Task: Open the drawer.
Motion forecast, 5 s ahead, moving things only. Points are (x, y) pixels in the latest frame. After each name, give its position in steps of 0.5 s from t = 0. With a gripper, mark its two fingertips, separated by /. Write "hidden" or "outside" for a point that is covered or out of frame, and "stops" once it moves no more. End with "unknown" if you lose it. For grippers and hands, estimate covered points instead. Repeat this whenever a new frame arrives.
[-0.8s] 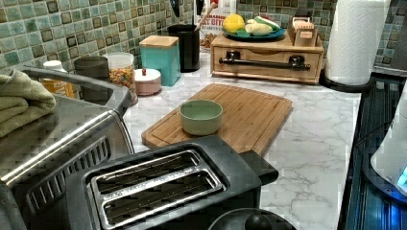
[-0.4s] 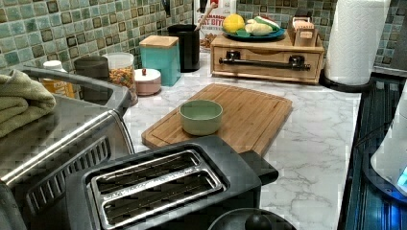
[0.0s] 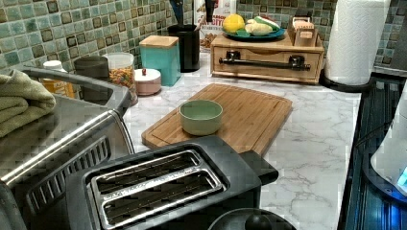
wooden drawer with black handle: (266, 56) (266, 56) (266, 56) (266, 56) (266, 56) (266, 56) (266, 56) (266, 56) (266, 56) (266, 57) (264, 64)
black robot gripper: (180, 26)/(209, 21) (203, 35)/(222, 27) (226, 43)/(236, 32) (237, 43)/(243, 31) (241, 44)/(246, 32) (247, 56)/(251, 43) (252, 69)/(255, 55) (254, 80)/(257, 64) (257, 82)/(259, 68) (257, 84)/(259, 70) (253, 93)/(255, 79)

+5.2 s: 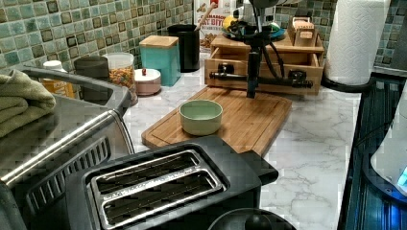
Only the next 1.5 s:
wooden drawer with black handle: (263, 67) (262, 76) stops
black robot gripper: (251, 98)/(253, 83) (250, 110)/(253, 94) stops

